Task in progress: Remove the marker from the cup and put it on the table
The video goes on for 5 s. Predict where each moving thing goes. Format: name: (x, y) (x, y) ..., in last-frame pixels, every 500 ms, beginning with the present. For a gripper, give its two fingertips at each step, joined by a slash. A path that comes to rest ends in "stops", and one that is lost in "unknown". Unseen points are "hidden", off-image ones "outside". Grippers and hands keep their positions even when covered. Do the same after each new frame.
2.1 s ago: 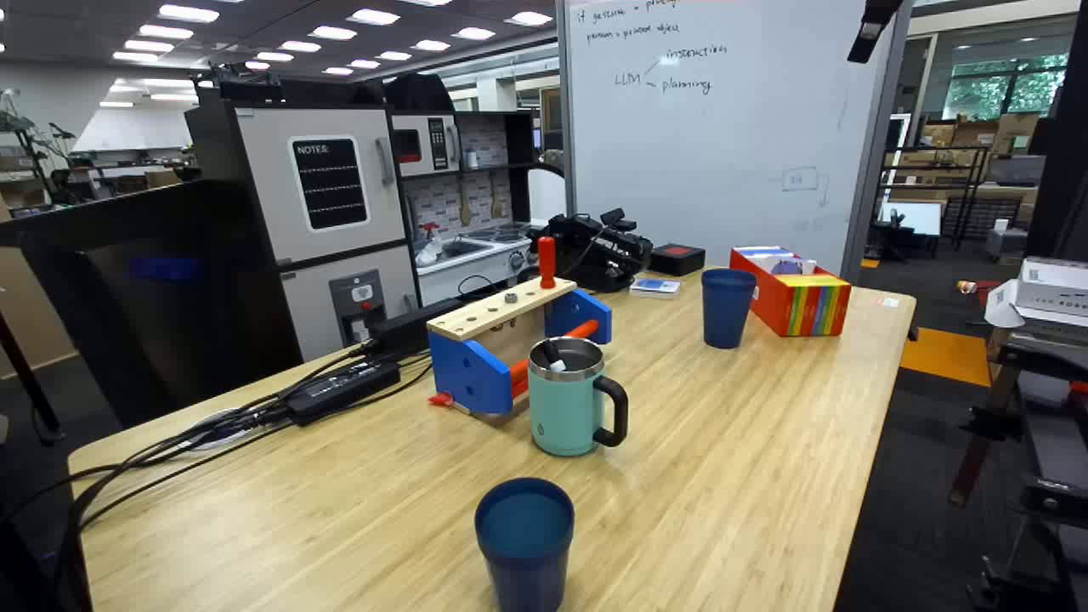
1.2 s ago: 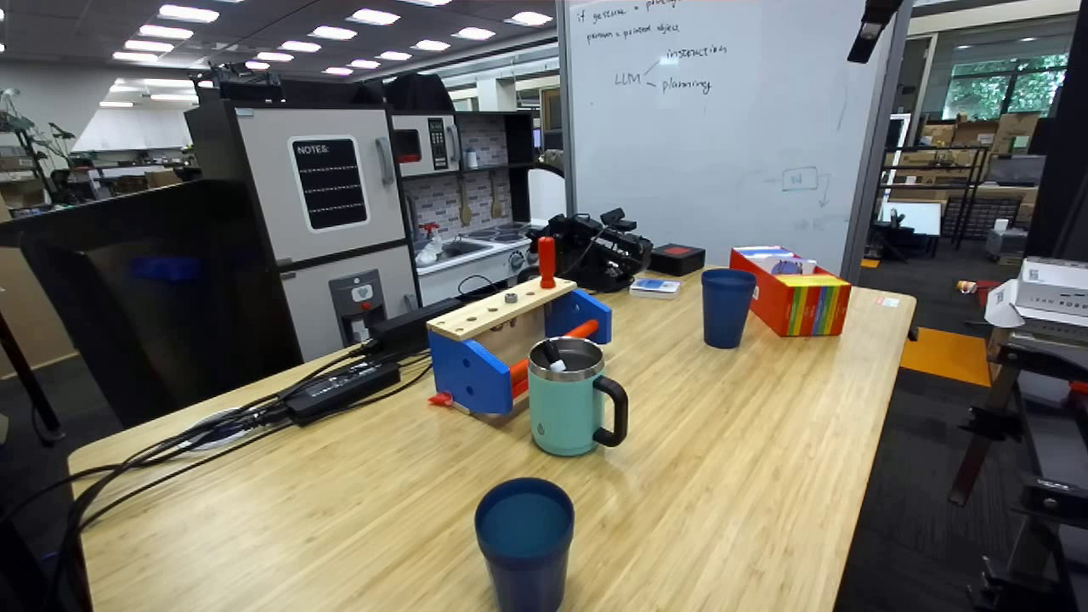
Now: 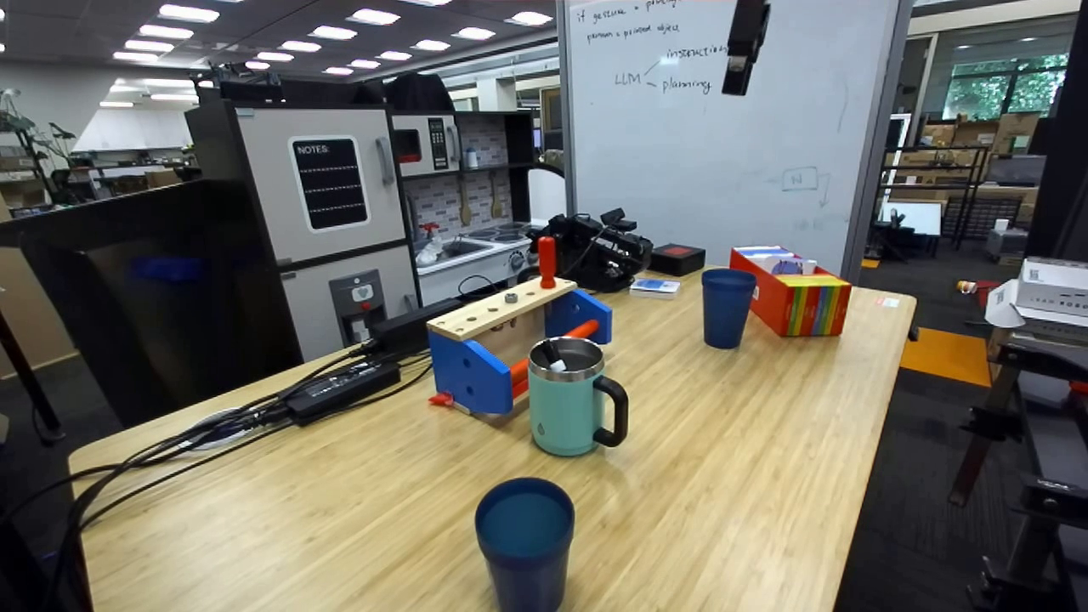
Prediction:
gripper: (736, 93)/(732, 93) (635, 152)/(628, 154) (635, 150)/(628, 152) (587, 239)/(558, 249) (581, 277)/(530, 288) (580, 277)/(526, 289) (578, 282)/(524, 296) (582, 283)/(534, 304) (572, 283)/(524, 303) stops

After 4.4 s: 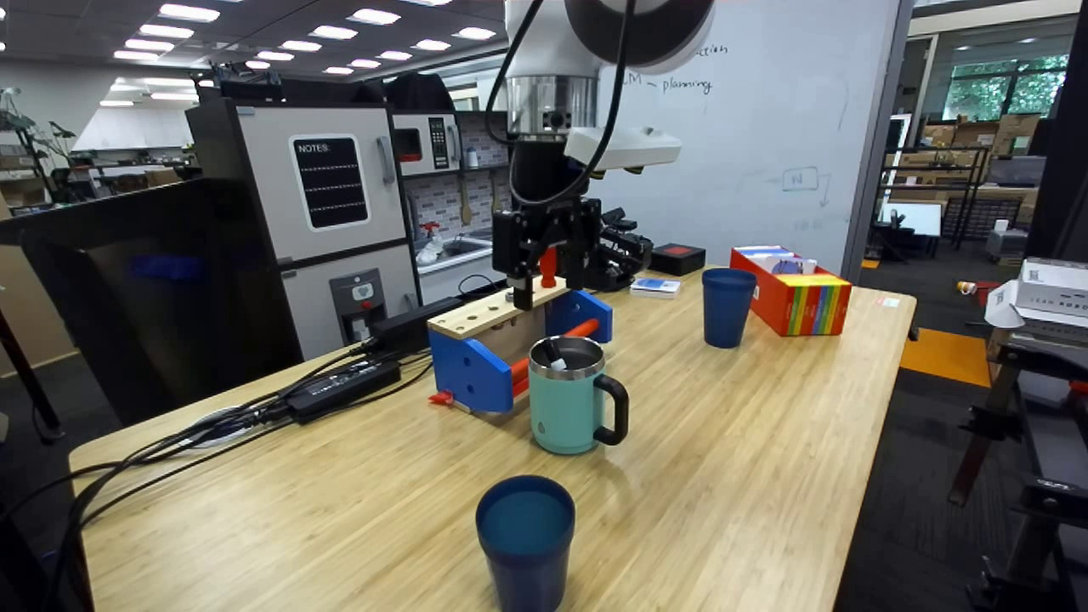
gripper: (570, 288)/(525, 307) (571, 290)/(520, 309) (571, 292)/(519, 310) (571, 292)/(519, 310) (570, 295)/(515, 312) (570, 295)/(515, 312) (570, 295)/(515, 312) (570, 295)/(515, 312) (577, 310)/(524, 329) (586, 320)/(535, 342) (585, 320)/(539, 341)

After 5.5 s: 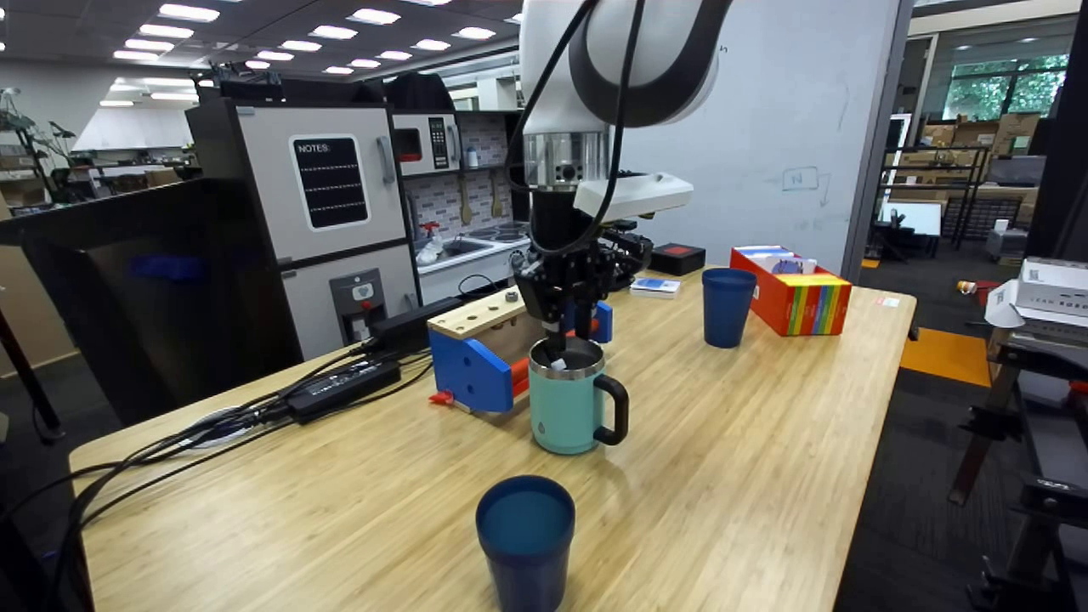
black and white marker: (566, 386) (564, 384) (562, 382) (558, 378) (552, 372) (547, 372) (544, 378) (544, 394) (544, 409) stops
mint green mug with black handle: (569, 398) (568, 395) (567, 392) (563, 388) (559, 382) (555, 382) (552, 389) (550, 404) (548, 419) (548, 426) (552, 428)
gripper: (581, 336)/(558, 347) (576, 344)/(552, 355) (554, 350)/(544, 354) (548, 346)/(538, 350) (540, 340)/(530, 344) (539, 339)/(530, 344) (533, 341)/(523, 345) (534, 388)/(522, 394) (534, 377)/(523, 382) stops

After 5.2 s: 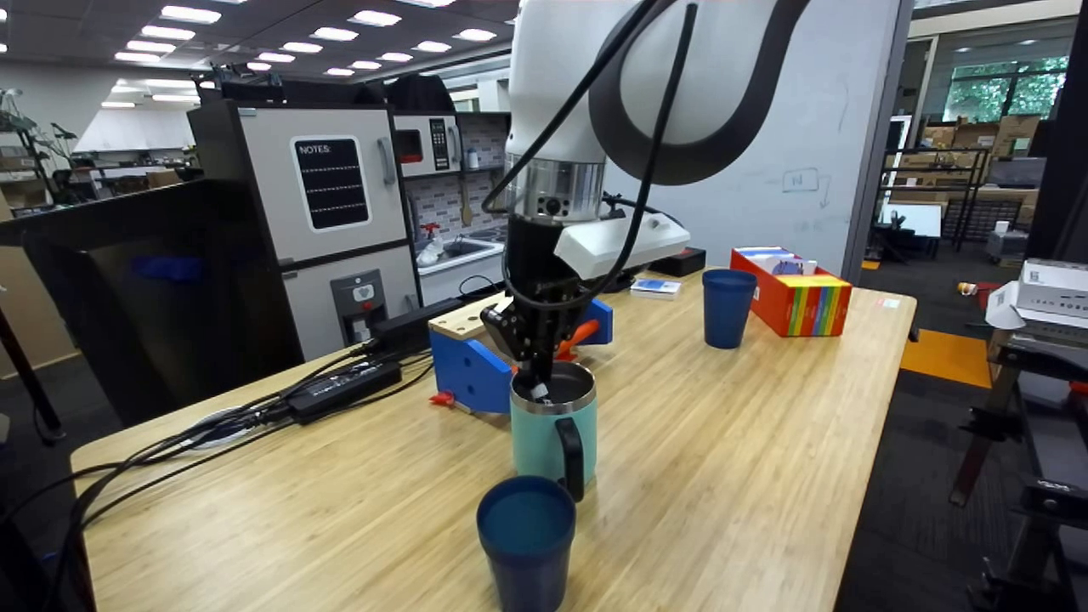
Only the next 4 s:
black and white marker: (549, 417) (557, 376) (578, 301) (710, 361) (734, 415) (692, 430) (642, 430) (637, 431) (667, 427)
gripper: (537, 376)/(526, 381) (548, 340)/(536, 345) (574, 258)/(561, 260) (722, 323)/(709, 325) (735, 398)/(721, 398) (679, 391)/(666, 390) (662, 371)/(619, 374) (660, 380)/(594, 388) (697, 346)/(624, 357)

